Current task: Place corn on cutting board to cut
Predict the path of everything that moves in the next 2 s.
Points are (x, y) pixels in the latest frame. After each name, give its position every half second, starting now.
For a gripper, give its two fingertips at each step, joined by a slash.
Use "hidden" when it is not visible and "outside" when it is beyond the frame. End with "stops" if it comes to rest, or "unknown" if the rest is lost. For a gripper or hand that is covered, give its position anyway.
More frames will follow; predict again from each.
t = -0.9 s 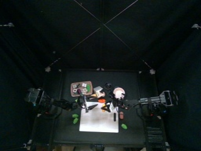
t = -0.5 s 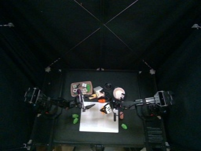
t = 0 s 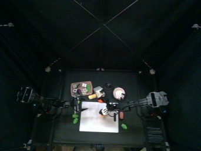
right gripper: (99, 113)/(103, 110) (99, 115)/(103, 114) stops

